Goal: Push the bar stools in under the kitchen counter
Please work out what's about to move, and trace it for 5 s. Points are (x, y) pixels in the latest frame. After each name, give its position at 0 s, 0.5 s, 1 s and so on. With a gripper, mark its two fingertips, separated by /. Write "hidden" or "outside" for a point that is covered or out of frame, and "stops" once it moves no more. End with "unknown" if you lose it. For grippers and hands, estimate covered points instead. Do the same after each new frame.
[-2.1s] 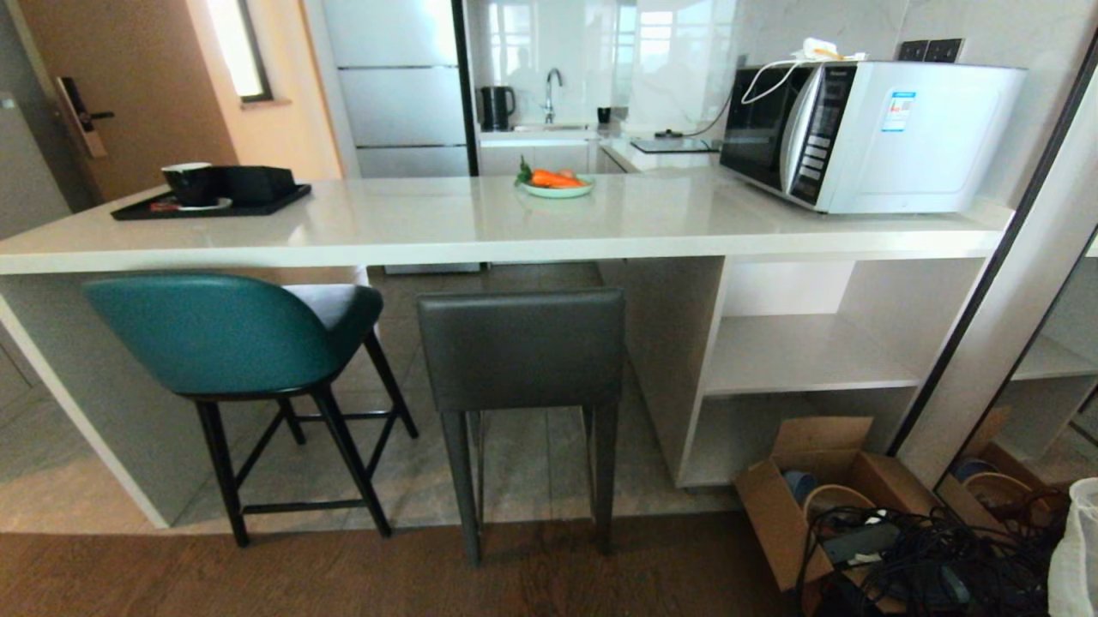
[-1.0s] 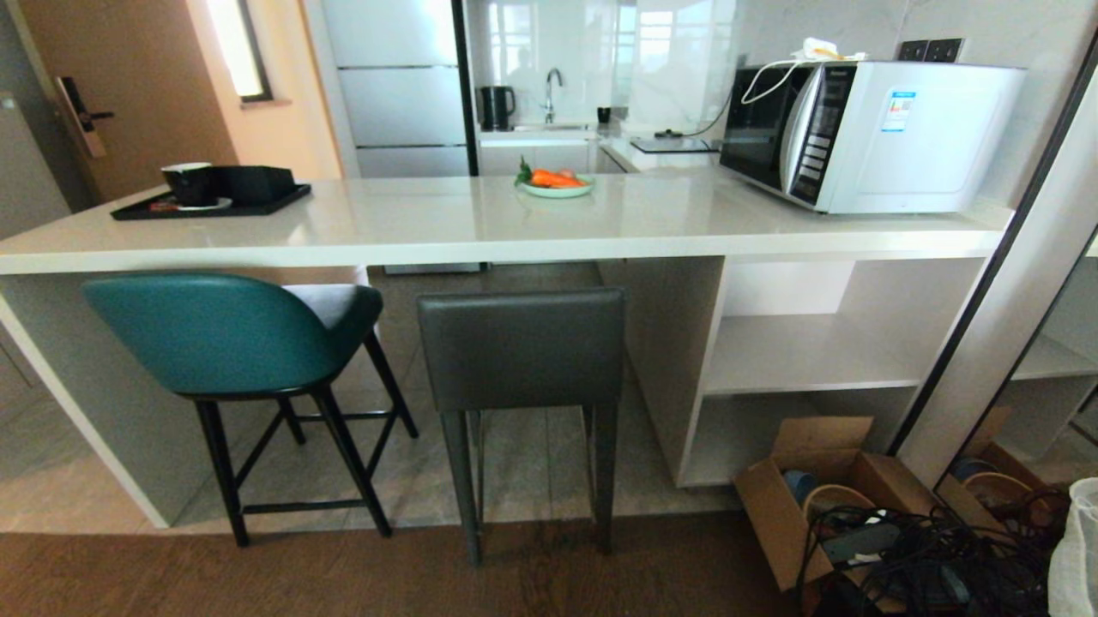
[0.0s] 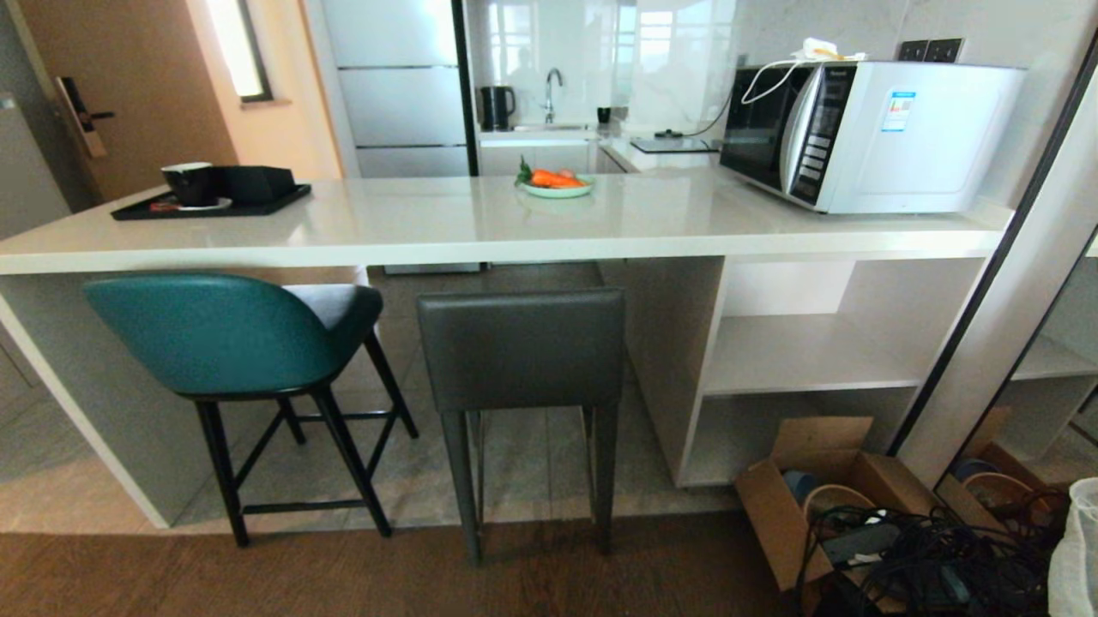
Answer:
dark grey bar stool: (523, 387) (523, 387) (523, 387) (522, 412) (520, 441) (518, 473) (518, 479) (518, 480) (515, 463) (512, 436) (510, 418)

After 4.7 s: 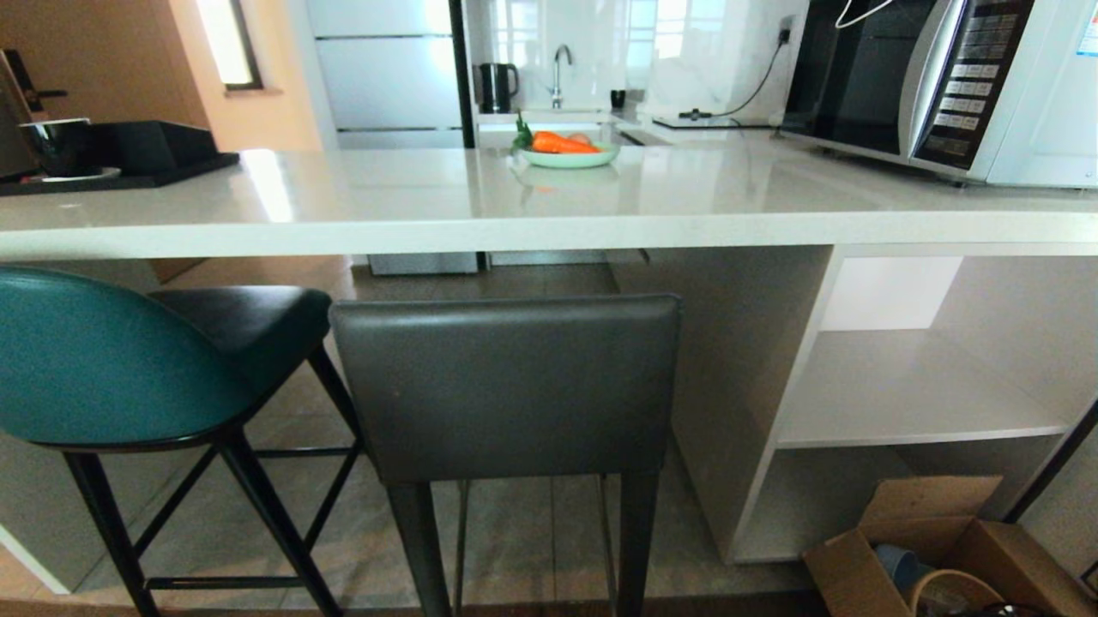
dark grey bar stool: (511, 423) (508, 413) (508, 411) (508, 411) (532, 411) (558, 411) stops
robot's left gripper: outside outside outside outside outside outside outside outside outside outside (69, 549)/(70, 552)

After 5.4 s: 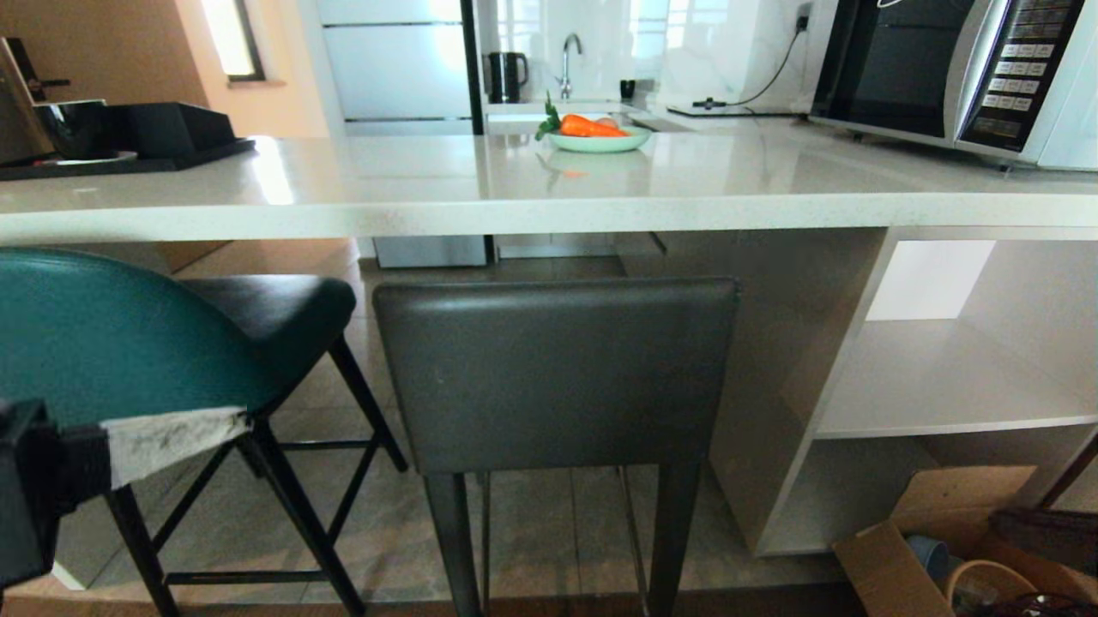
robot's left gripper: (255, 392)/(256, 393) (274, 390)/(273, 390) (347, 384)/(347, 384) (322, 367)/(323, 367) (373, 347)/(373, 347) (380, 345)/(386, 354) (386, 349)/(395, 369) (387, 348)/(398, 371) (407, 354)/(417, 382) (426, 334)/(436, 365) (448, 324)/(453, 358)
robot's right gripper: (1010, 477)/(1011, 474) (920, 355)/(920, 354) (832, 346)/(832, 346) (794, 342)/(793, 342) (780, 344)/(780, 344) (777, 352)/(777, 351) (754, 354)/(754, 353) (730, 335)/(730, 334) (707, 333)/(707, 332) (700, 328)/(700, 327) (690, 323)/(689, 323)

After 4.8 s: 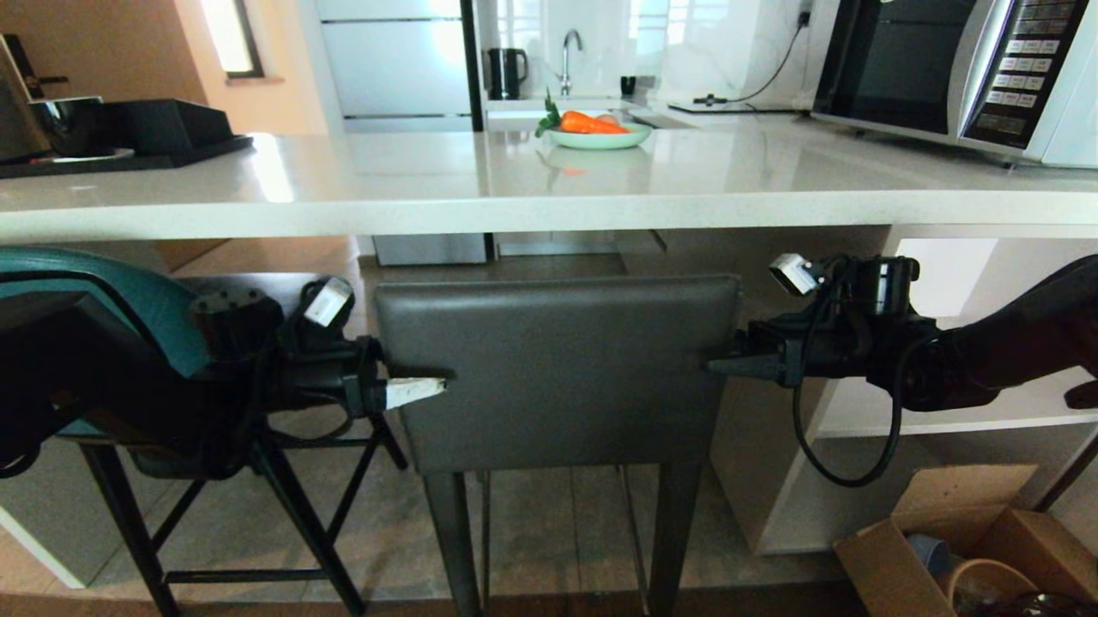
dark grey bar stool: (558, 411) (558, 411) (557, 411) (556, 412) (560, 414) (569, 417) (578, 424) stops
robot's left gripper: (444, 325)/(450, 359) (454, 328)/(460, 361) (460, 328)/(465, 361) (461, 333)/(464, 350) (470, 340)/(473, 356) (476, 343)/(477, 355) (488, 355)/(489, 372) (498, 363)/(500, 383) (497, 360)/(499, 380) (499, 367)/(501, 387) (500, 369)/(501, 389)
robot's right gripper: (699, 325)/(698, 324) (673, 337)/(672, 337) (668, 343)/(667, 342) (665, 345)/(665, 344) (666, 345)/(665, 344) (676, 346)/(675, 345) (681, 362)/(680, 360) (680, 371)/(679, 370) stops

